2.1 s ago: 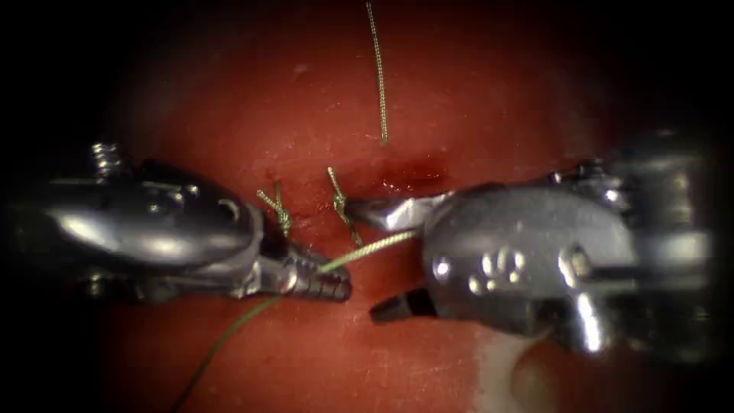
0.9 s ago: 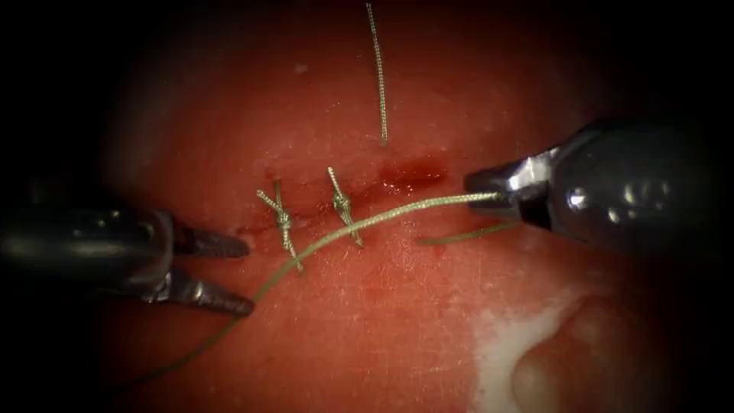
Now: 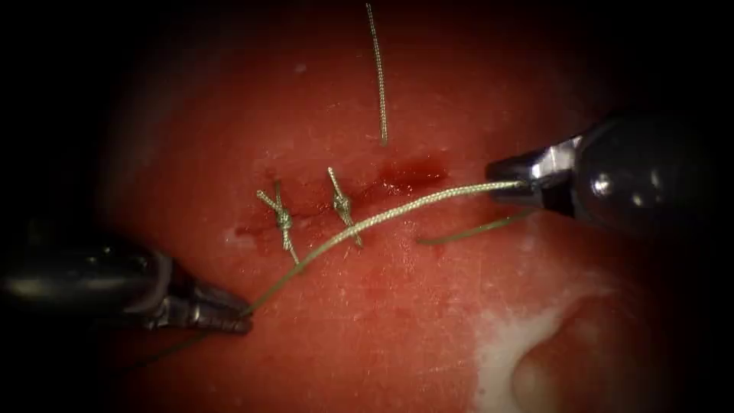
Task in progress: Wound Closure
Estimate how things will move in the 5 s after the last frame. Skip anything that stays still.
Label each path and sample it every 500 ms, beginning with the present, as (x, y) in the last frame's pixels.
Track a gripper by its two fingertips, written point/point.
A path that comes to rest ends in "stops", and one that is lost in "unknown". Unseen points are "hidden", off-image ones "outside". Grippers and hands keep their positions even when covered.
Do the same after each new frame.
green suture thread: (378, 217) (378, 192) (385, 184) (392, 177) (403, 176) (422, 185) (430, 195) (387, 177) (382, 163) (378, 165) (372, 166)
left gripper: (251, 310)/(250, 327) (233, 254)/(231, 271) (286, 220)/(283, 238) (339, 186)/(336, 205) (382, 182)/(379, 202) (412, 223)/(410, 242) (436, 234)/(433, 256) (383, 132)/(381, 156) (384, 84)/(381, 103) (378, 125)/(376, 142) (370, 168)/(367, 183)
right gripper: (486, 171)/(490, 193) (499, 126)/(516, 242) (449, 141)/(460, 219) (399, 155)/(403, 195) (374, 144)/(371, 181) (384, 94)/(376, 179) (379, 96)/(365, 188) (341, 133)/(332, 222) (313, 161)/(307, 254) (338, 142)/(328, 233) (367, 112)/(352, 197)

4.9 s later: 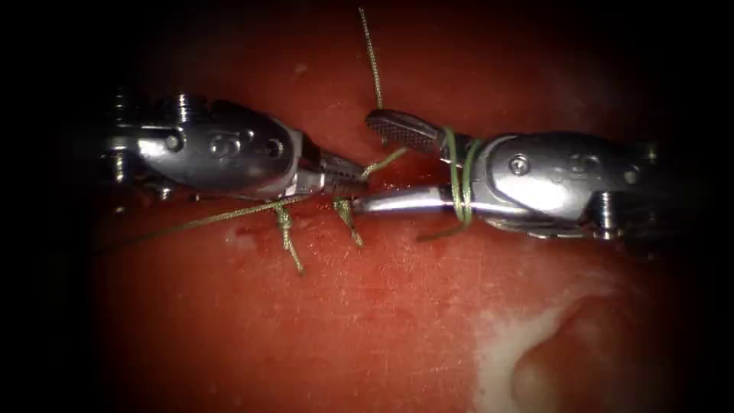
green suture thread: (373, 169) (367, 155) (361, 141) (356, 129) (355, 127) (365, 95) (380, 88) (390, 108) (392, 124) (388, 139) (385, 155)
left gripper: (369, 172)/(367, 187) (372, 152)/(369, 168) (374, 133)/(372, 148) (374, 117)/(372, 133) (363, 118)/(362, 135) outside outside outside outside outside outside
right gripper: (367, 118)/(353, 206) (367, 88)/(345, 161) (367, 58)/(338, 116) (363, 34)/(331, 74) (343, 30)/(326, 50) (369, 73)/(360, 84) (394, 164)/(384, 176) (408, 242)/(397, 255) (408, 280)/(397, 296) (385, 322)/(374, 343) (361, 364)/(351, 390)

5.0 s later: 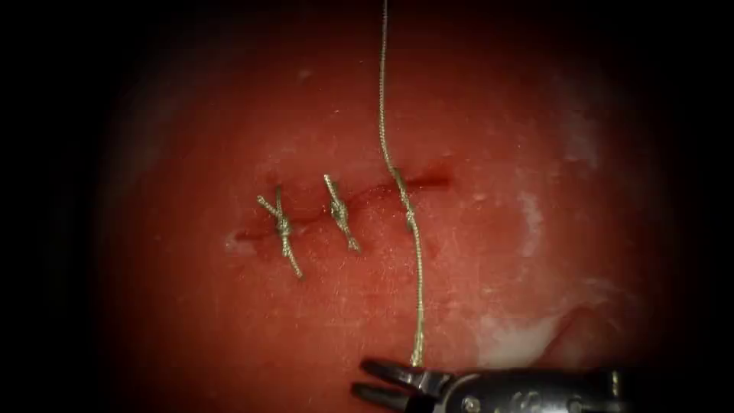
green suture thread: (385, 155) (386, 153) (385, 151) (392, 182) (401, 179) (400, 188) (396, 208) (398, 217) (398, 228) (397, 264) (395, 295)
left gripper: outside outside (273, 60)/(270, 76) (323, 187)/(318, 205) (386, 147)/(381, 163) (389, 157)/(386, 174) (368, 175)/(364, 190) (354, 196)/(350, 211) (341, 233)/(338, 249) (335, 296)/(334, 312) outside
right gripper: (361, 364)/(351, 390) (389, 291)/(370, 368) (344, 168)/(339, 180) (368, 102)/(364, 116) (360, 181)/(370, 201) (374, 238)/(418, 278) (378, 313)/(442, 348) (402, 333)/(438, 352) (423, 336)/(437, 342) (423, 265)/(435, 272) (408, 194)/(420, 201)

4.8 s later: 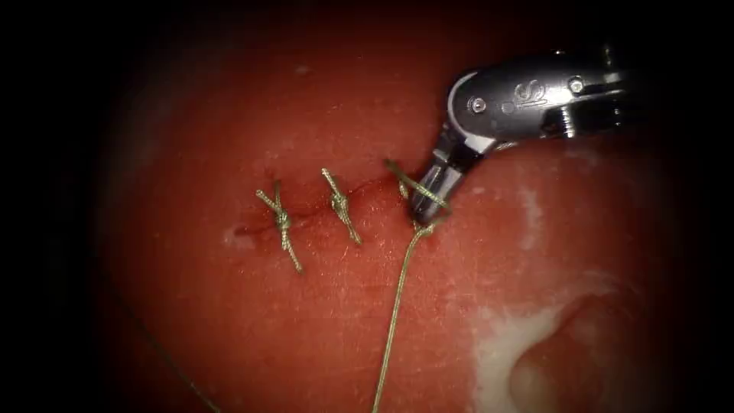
green suture thread: (398, 298) (390, 289) (395, 281) (385, 266) (374, 255) (332, 233) (303, 219) (292, 210) (321, 197) (367, 180) (405, 183)
left gripper: outside outside outside outside outside (239, 289)/(236, 313) (219, 257)/(216, 280) (203, 208)/(199, 230) (254, 179)/(249, 197) (344, 178)/(341, 193) (420, 216)/(417, 232)
right gripper: (412, 217)/(424, 224) (401, 161)/(414, 168) (381, 119)/(391, 130) (359, 110)/(367, 122) (405, 32)/(431, 102) (372, 46)/(380, 76) (279, 112)/(281, 125) (180, 198)/(184, 213) (217, 232)/(222, 249) (289, 140)/(302, 220) (397, 85)/(373, 150)

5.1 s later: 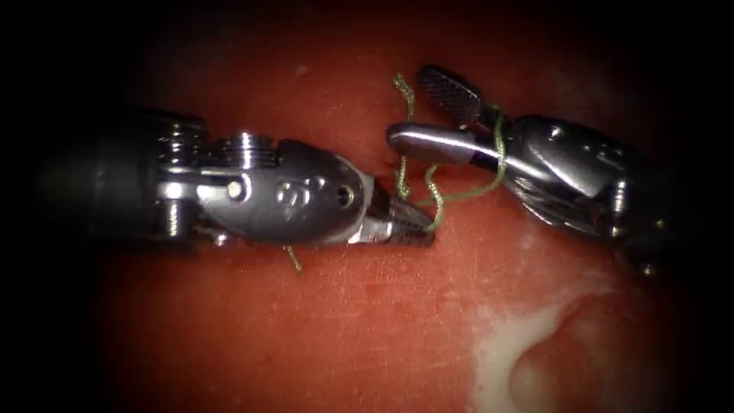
green suture thread: (413, 184) (408, 181) (403, 178) (397, 172) (373, 129) (380, 123) (395, 126) (394, 130) stops
left gripper: (435, 224)/(432, 240) (425, 222)/(423, 238) (416, 220)/(414, 237) (395, 217)/(392, 233) outside outside outside outside outside outside outside
right gripper: (419, 73)/(388, 135) (406, 81)/(378, 123) (393, 89)/(368, 110) (384, 85)/(382, 94) (391, 158)/(390, 172) (406, 196)/(403, 210) (422, 225)/(418, 237) (426, 231)/(414, 269) (427, 231)/(405, 302) (413, 133)/(388, 202) (379, 108)/(352, 169)

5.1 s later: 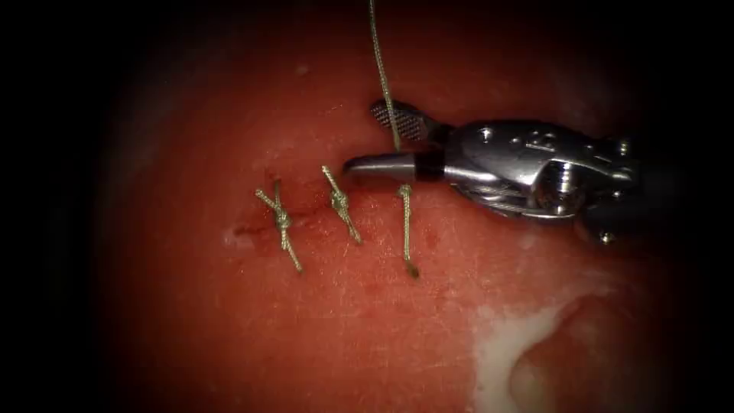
green suture thread: (395, 135) (392, 135) hidden hidden (344, 72) (352, 76) stops
left gripper: outside outside outside outside (559, 28)/(553, 40) outside (455, 93)/(447, 124) (399, 238)/(388, 293) (434, 259)/(424, 310) (436, 264)/(430, 301) (430, 274)/(428, 293)
right gripper: (372, 108)/(344, 168) (335, 112)/(309, 170) (366, 93)/(343, 153) (461, 102)/(442, 165) (573, 142)/(560, 208) (547, 150)/(532, 220) (543, 151)/(528, 223) (537, 153)/(521, 224) (528, 156)/(512, 227) stops

